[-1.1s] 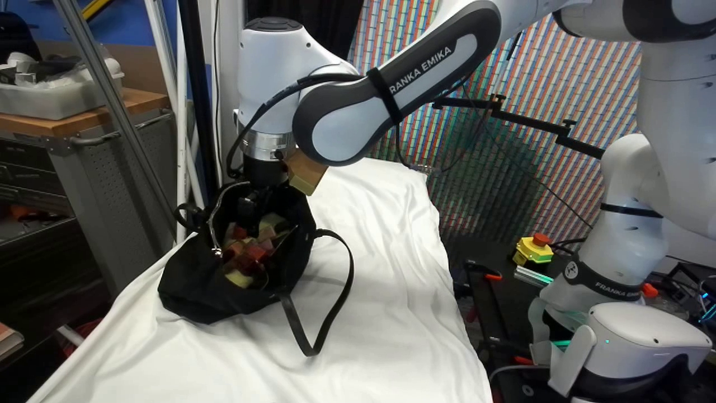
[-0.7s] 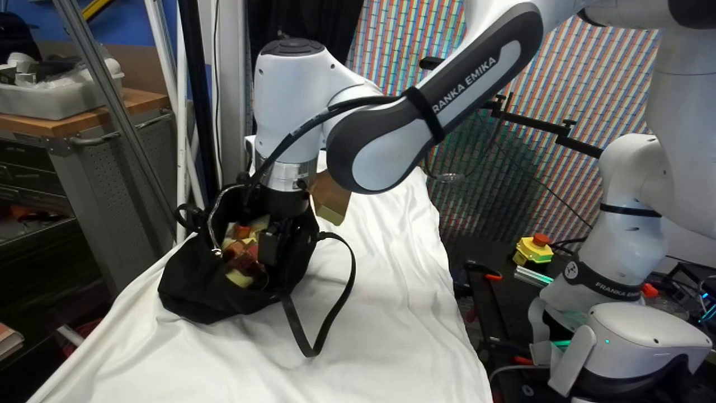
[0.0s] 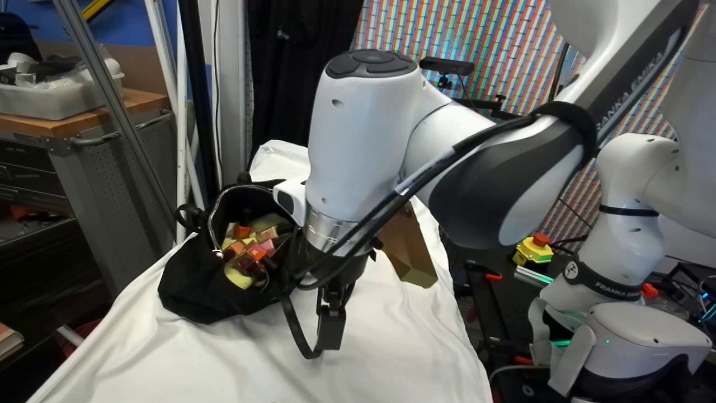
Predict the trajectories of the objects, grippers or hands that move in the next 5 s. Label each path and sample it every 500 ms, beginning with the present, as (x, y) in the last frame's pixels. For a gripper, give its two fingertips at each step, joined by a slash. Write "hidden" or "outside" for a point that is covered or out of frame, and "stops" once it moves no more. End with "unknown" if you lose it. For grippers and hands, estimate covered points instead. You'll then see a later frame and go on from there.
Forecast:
gripper: (324, 289)/(323, 341) (334, 331)/(345, 396) (315, 367)/outside (285, 385)/outside (264, 392)/outside (258, 393)/outside (266, 402)/outside outside (267, 402)/outside (239, 305)/(241, 328) (239, 221)/(237, 237)

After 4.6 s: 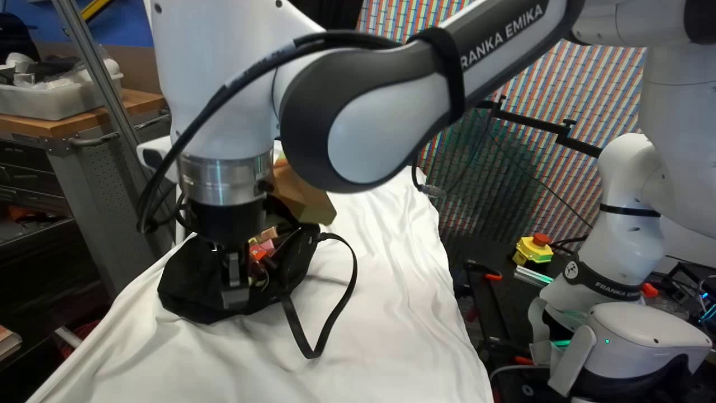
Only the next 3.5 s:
gripper: (236, 283)/(237, 304) (242, 214)/(240, 229) (251, 193)/(246, 205) (247, 185)/(237, 207) (253, 191)/(241, 217) (301, 208)/(294, 240) (382, 225)/(377, 262) (424, 200)/(423, 230)

